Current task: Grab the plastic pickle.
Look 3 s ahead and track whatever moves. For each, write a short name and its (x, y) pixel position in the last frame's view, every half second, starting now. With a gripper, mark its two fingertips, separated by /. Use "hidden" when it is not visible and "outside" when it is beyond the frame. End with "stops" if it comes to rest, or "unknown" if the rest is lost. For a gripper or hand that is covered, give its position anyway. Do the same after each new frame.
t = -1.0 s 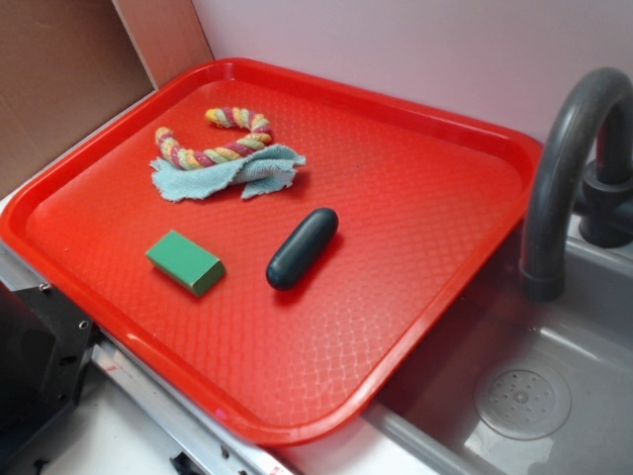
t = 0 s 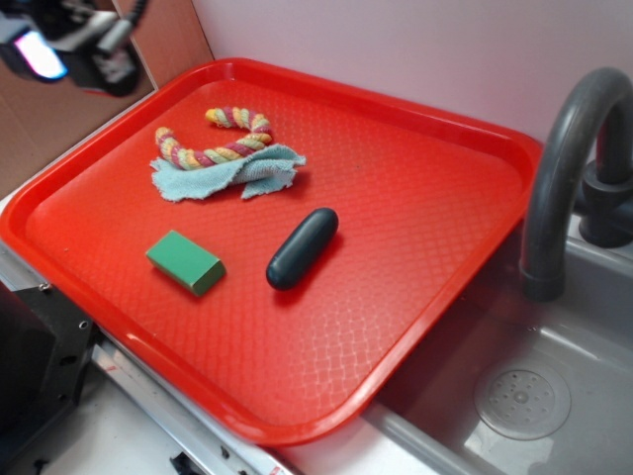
dark green plastic pickle: (302, 248) (302, 248) (302, 248) (308, 248) (337, 247) (297, 221) (257, 138)
robot's right gripper: (46, 57)/(99, 60) (201, 144)/(274, 148) (276, 219)/(355, 230) (288, 249)/(364, 261) (324, 255)/(383, 265) (295, 238)/(338, 251) (216, 96)/(249, 109)

